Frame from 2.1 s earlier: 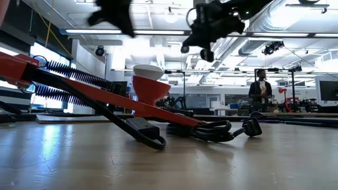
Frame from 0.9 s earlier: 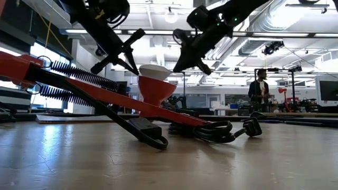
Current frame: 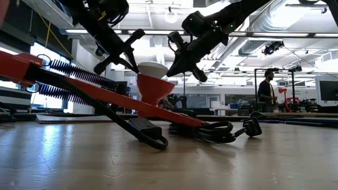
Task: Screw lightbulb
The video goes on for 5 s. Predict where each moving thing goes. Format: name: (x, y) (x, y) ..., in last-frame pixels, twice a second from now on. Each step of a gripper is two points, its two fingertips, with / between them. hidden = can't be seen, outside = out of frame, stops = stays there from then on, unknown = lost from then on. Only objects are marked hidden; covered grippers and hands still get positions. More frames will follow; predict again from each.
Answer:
red desk lamp with black cord: (100, 96) (100, 92) (100, 93) (99, 97) (99, 97) (99, 97) (88, 92) (79, 89) (79, 89) (87, 92) (95, 96)
white lightbulb: (153, 74) (152, 70) (152, 71) (153, 77) (153, 77) (153, 77) (161, 79) (171, 82) stops
robot's left gripper: (141, 65)/(141, 65) (142, 58)/(142, 58) (139, 64)/(139, 64) (119, 67)/(119, 67) outside outside outside outside outside (145, 2)/(145, 2) (145, 7)/(145, 7)
robot's right gripper: (165, 74)/(165, 74) (163, 68)/(163, 68) (169, 71)/(169, 71) (182, 66)/(182, 66) (215, 69)/(215, 69) (216, 69)/(216, 69) (215, 68)/(215, 68) (215, 68)/(215, 68) (194, 73)/(194, 73) (176, 87)/(176, 87) (176, 91)/(176, 91)

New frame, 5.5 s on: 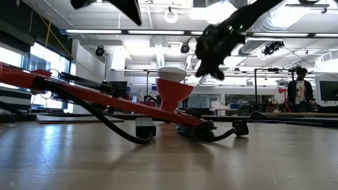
robot's left gripper: (142, 14)/(142, 14) (147, 40)/(147, 40) (153, 55)/(153, 55) (151, 65)/(151, 65) (149, 63)/(149, 63) (150, 62)/(150, 62) (150, 62)/(150, 62) (132, 71)/(132, 71) (138, 71)/(138, 71) (140, 70)/(140, 70) (142, 70)/(142, 70)
robot's right gripper: (196, 80)/(196, 80) (194, 44)/(194, 44) (181, 54)/(181, 54) (174, 53)/(174, 53) (172, 41)/(172, 41) (174, 57)/(174, 57) (172, 62)/(172, 62) (165, 57)/(165, 57) (167, 57)/(167, 57) (173, 61)/(173, 61) (172, 68)/(172, 68)

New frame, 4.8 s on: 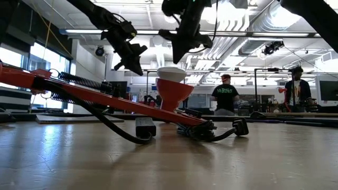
robot's left gripper: (141, 69)/(141, 69) (135, 84)/(135, 84) (125, 76)/(125, 76) (129, 61)/(129, 61) (130, 60)/(130, 60) (126, 48)/(126, 48) (125, 64)/(125, 64) (141, 43)/(144, 35) (184, 88)/(196, 77) (188, 92)/(188, 92) (194, 94)/(194, 94)
robot's right gripper: (176, 63)/(176, 63) (173, 71)/(173, 71) (180, 74)/(180, 74) (179, 73)/(179, 73) (167, 70)/(167, 70) (181, 52)/(181, 52) (202, 61)/(202, 61) (220, 68)/(220, 68) (224, 61)/(224, 61) stops

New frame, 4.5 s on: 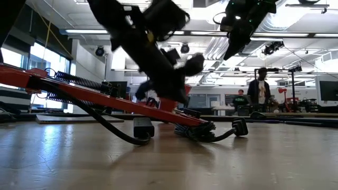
red desk lamp with black cord: (100, 99) (100, 99) (100, 99) (104, 99) (108, 100) stops
robot's left gripper: (188, 92)/(188, 92) (194, 94)/(194, 94) (197, 109)/(197, 109) (202, 117)/(202, 117) (208, 116)/(208, 116) (210, 115)/(210, 115) (210, 114)/(210, 114) (210, 114)/(210, 114) (211, 114)/(211, 114) stops
robot's right gripper: (224, 60)/(224, 60) (223, 60)/(223, 60) (222, 59)/(222, 59) (199, 44)/(199, 44) (182, 39)/(182, 39) (180, 43)/(181, 44) (173, 41)/(175, 40) (173, 39)/(170, 38) (177, 28)/(179, 33) (196, 42)/(210, 44) (190, 40)/(207, 52)

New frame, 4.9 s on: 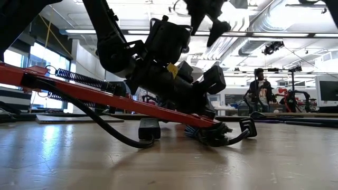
robot's left gripper: (212, 115)/(212, 115) (213, 115)/(213, 115) (214, 115)/(214, 115) (214, 115)/(214, 115) (214, 115)/(214, 115) (213, 115)/(213, 115) (214, 116)/(214, 116) (215, 116)/(215, 116) (216, 116)/(216, 116) (216, 117)/(216, 117) (219, 117)/(219, 117)
robot's right gripper: (194, 36)/(208, 47) (182, 56)/(202, 65) (184, 63)/(203, 69) (193, 66)/(203, 74) (189, 73)/(191, 75) (187, 74)/(187, 74) (179, 44)/(179, 44) (192, 59)/(192, 59) (190, 67)/(190, 67) (187, 75)/(187, 75) (181, 50)/(181, 50)

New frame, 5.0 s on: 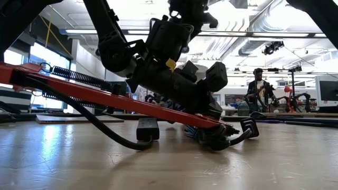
red desk lamp with black cord: (106, 99) (104, 99) (107, 99) (109, 100) (107, 101) (100, 104) (94, 107) (92, 108) (92, 108) (87, 108) (92, 108)
white lightbulb: (191, 77) hidden hidden (193, 78) (187, 76) (178, 75) (168, 73) (166, 72) (166, 72) (162, 72) (168, 71)
robot's left gripper: (219, 117)/(219, 117) (223, 102)/(223, 102) (189, 67)/(189, 67) (173, 68)/(173, 68) (180, 57)/(180, 57) (177, 52)/(177, 52) (135, 42)/(135, 42) (133, 37)/(133, 37) (139, 40)/(139, 40) (138, 46)/(138, 46) (149, 60)/(149, 60)
robot's right gripper: (181, 50)/(181, 50) (200, 44)/(200, 44) (208, 54)/(208, 54) (204, 74)/(204, 74) (196, 67)/(196, 67) (182, 59)/(182, 59) (222, 56)/(222, 56) (203, 57)/(202, 61) (196, 55)/(197, 70) (182, 54)/(186, 76) (179, 52)/(185, 72)

